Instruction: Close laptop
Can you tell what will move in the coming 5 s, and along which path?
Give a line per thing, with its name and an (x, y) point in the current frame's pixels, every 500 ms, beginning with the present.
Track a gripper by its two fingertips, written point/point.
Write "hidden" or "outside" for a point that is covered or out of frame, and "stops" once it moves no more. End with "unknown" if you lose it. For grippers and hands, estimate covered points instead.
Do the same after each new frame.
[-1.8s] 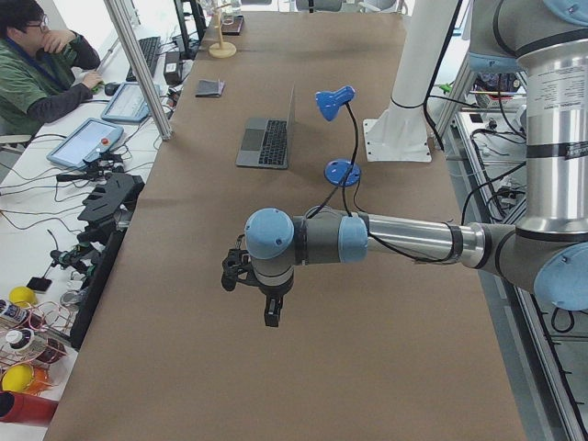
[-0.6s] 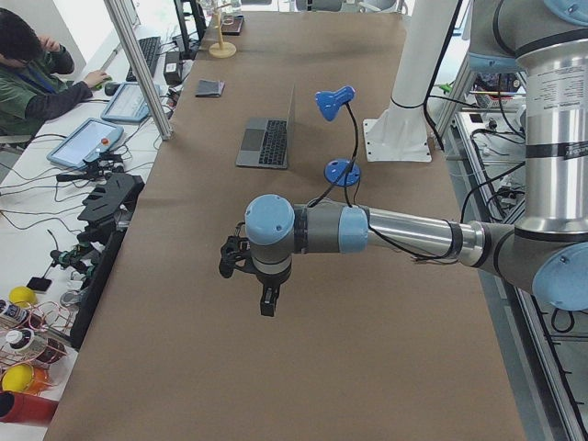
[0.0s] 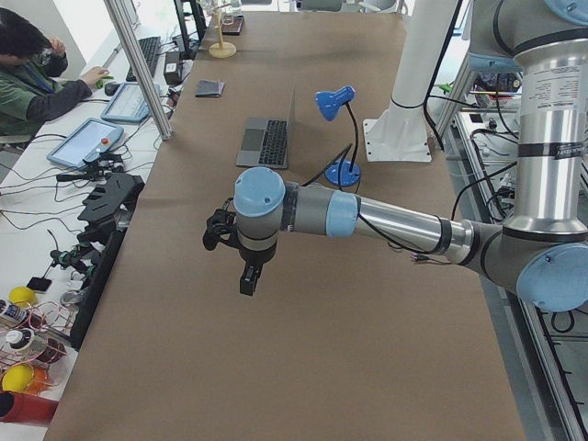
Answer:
robot's left gripper: (252, 289)/(263, 257) (227, 282)/(245, 253) (223, 271)/(243, 243) (233, 228)/(253, 202) (257, 191)/(271, 165) (275, 170)/(286, 148) (296, 162)/(305, 142) (310, 151)/(311, 150) (312, 134)/(312, 134) (310, 129)/(310, 129) (299, 127)/(299, 127)
robot's right gripper: (299, 7)/outside (298, 7)/(292, 0) (300, 9)/(294, 4) (302, 21)/(297, 18) (307, 44)/(305, 43) (323, 64)/(322, 63) (326, 77)/(326, 77) (325, 81)/(325, 81) (317, 86)/(317, 86) (312, 87)/(312, 87) (308, 87)/(308, 87)

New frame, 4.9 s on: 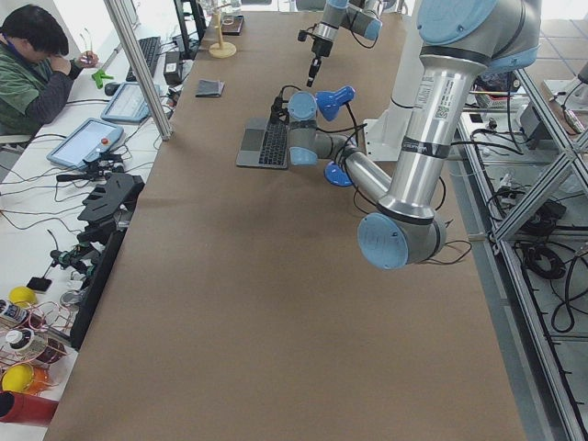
robot's left gripper: (302, 127)/(302, 127) (291, 127)/(291, 127) (285, 129)/(285, 129) (275, 128)/(275, 128) (257, 134)/(257, 134) (244, 148)/(244, 148) (244, 152)/(244, 152) (245, 141)/(245, 141) (235, 150)/(237, 142) (214, 211)/(229, 189) (208, 259)/(225, 232)
robot's right gripper: (309, 87)/(309, 87) (305, 87)/(305, 87) (293, 87)/(293, 87) (281, 89)/(281, 89) (268, 93)/(268, 93) (260, 103)/(260, 103) (258, 108)/(258, 108) (255, 95)/(255, 95) (256, 66)/(258, 64) (265, 33)/(265, 25) (278, 4)/outside

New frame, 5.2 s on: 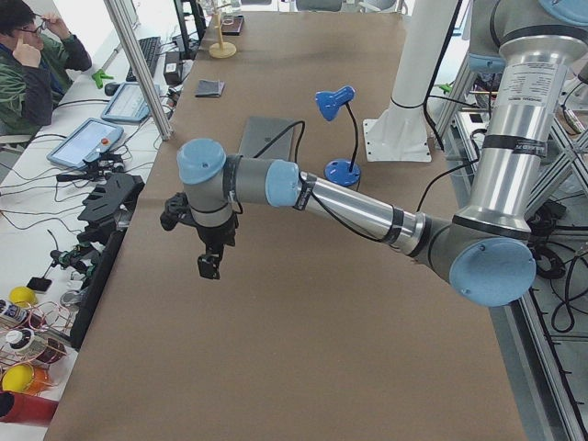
robot's left gripper: (221, 283)/(234, 252) (249, 315)/(259, 282) (257, 314)/(268, 281) (258, 315)/(269, 282) stops
robot's right gripper: (286, 2)/outside (298, 4)/outside (300, 5)/outside (305, 6)/outside stops

